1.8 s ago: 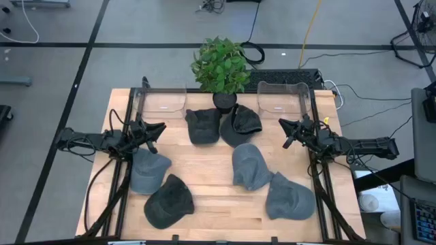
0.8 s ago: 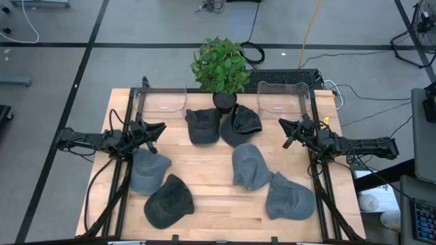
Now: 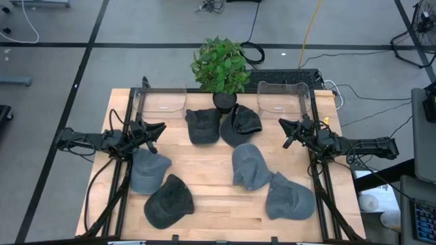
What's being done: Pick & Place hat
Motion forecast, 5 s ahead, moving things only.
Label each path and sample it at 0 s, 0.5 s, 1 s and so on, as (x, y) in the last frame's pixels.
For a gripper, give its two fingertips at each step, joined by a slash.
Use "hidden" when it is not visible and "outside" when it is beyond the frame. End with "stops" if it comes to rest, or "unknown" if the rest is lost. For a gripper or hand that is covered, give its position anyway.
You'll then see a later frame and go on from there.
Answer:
robot's left gripper: (165, 124)/(166, 127) (165, 124)/(166, 127) (165, 123)/(166, 126) (163, 122)/(166, 130) (158, 114)/(161, 127) (151, 107)/(155, 120) (145, 103)/(147, 116) (140, 102)/(140, 119) (135, 109)/(130, 128) (141, 127)/(135, 143) (132, 158)/(123, 172)

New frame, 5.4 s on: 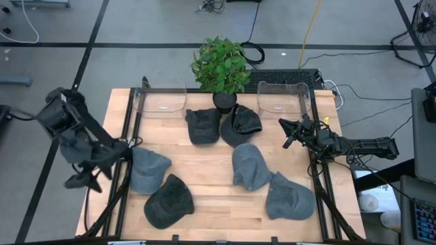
robot's left gripper: (109, 182)/(100, 194) (104, 189)/(93, 206) (116, 186)/(113, 204) (122, 189)/(121, 206) (131, 194)/(131, 209) (130, 183)/(132, 193) (136, 187)/(138, 197) (141, 182)/(143, 190) (140, 183)/(141, 186) (135, 181)/(135, 181) (136, 177)/(136, 178)

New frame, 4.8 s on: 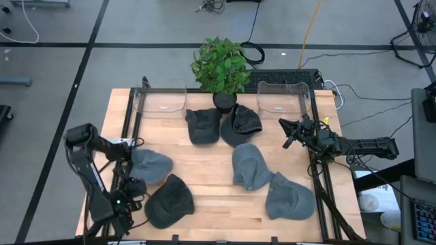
gray baseball cap: (149, 167) (160, 167) (171, 167) (188, 157) (209, 154) (215, 133) (219, 127) (219, 127) (219, 133) (220, 139) (220, 142)
robot's left gripper: (135, 179)/(135, 179) (144, 172)/(144, 173) (149, 165)/(149, 166) (163, 157)/(163, 158) (182, 151)/(182, 152) (180, 131)/(180, 132) (181, 125)/(181, 126) (181, 125)/(181, 126) (181, 129)/(181, 129) stops
robot's right gripper: (279, 122)/(280, 121) (279, 122)/(280, 121) (279, 122)/(280, 121) (279, 122)/(280, 121) (279, 121)/(280, 121) (288, 112)/(288, 112) (287, 114)/(286, 114) (292, 116)/(289, 111) (281, 120)/(276, 108) (280, 115)/(273, 105) (278, 110)/(270, 108)

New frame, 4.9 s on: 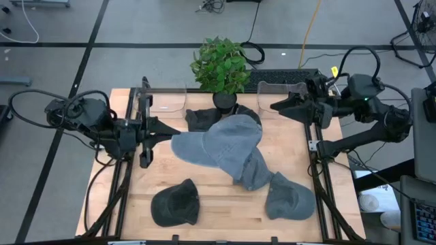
gray baseball cap: (220, 144) (220, 137) (221, 135) (223, 137) (255, 134) (257, 137) (266, 120) (275, 107) (285, 95) (293, 83) (299, 79)
robot's left gripper: (181, 134)/(181, 135) (182, 131)/(182, 132) (186, 131)/(186, 132) (186, 126)/(186, 129) (183, 119)/(184, 128) (178, 118)/(176, 126) (175, 117)/(173, 122) (175, 111)/(174, 117) (176, 105)/(176, 111) (178, 103)/(177, 109) (175, 101)/(174, 107)
robot's right gripper: (279, 111)/(271, 106) (261, 121)/(256, 123) (249, 123)/(246, 126) (251, 121)/(250, 121) (263, 122)/(262, 122) (262, 132)/(262, 132) (271, 110)/(271, 109) (282, 93)/(283, 91) (289, 83)/(289, 82) (296, 68)/(296, 67) (303, 61)/(304, 60)

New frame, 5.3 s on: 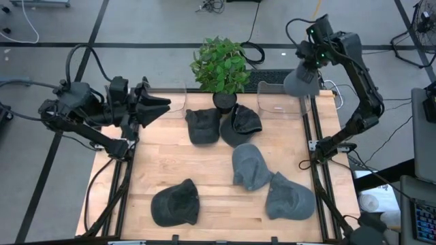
gray baseball cap: (302, 81) (300, 89) (299, 97) (297, 98) stops
robot's left gripper: (171, 101)/(169, 107) (161, 97)/(159, 102) (161, 97)/(159, 102) (161, 97)/(159, 102) (161, 97)/(159, 103) (161, 97)/(159, 103) (161, 97)/(159, 103) (161, 97)/(159, 103) (161, 97)/(159, 103) (161, 97)/(159, 103) (162, 100)/(159, 106)
robot's right gripper: (306, 64)/(307, 63) (306, 76)/(306, 75) (303, 84)/(303, 83) (301, 82)/(302, 81) (301, 86)/(305, 81) (301, 78)/(311, 69) (294, 62)/(306, 51) (283, 59)/(296, 45) (264, 90)/(273, 75) (255, 131)/(257, 115) (263, 170)/(263, 153)

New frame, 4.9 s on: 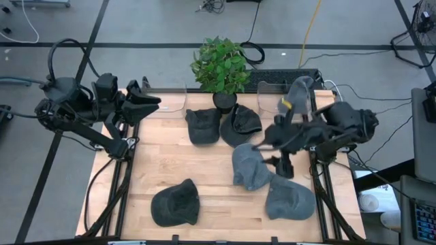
gray baseball cap: (251, 167) (251, 167) (251, 167) (251, 167) (251, 167) (251, 166) (251, 167) (254, 160) (253, 146) (245, 124) (263, 103)
robot's left gripper: (162, 100)/(159, 106) (164, 103)/(162, 109) (164, 104)/(162, 110) (164, 104)/(162, 110) (166, 108)/(165, 115) (167, 118)/(165, 125) (167, 118)/(165, 125) (168, 117)/(166, 124) (185, 106)/(186, 110) (201, 111)/(201, 112) (202, 105)/(199, 104)
robot's right gripper: (260, 162)/(261, 145) (262, 180)/(263, 164) (260, 195)/(260, 179) (252, 201)/(253, 186) (248, 200)/(249, 186) (249, 186)/(251, 176) (255, 185)/(255, 184) (265, 152)/(265, 152) (261, 130)/(261, 130) (258, 100)/(258, 100) (271, 77)/(271, 77)

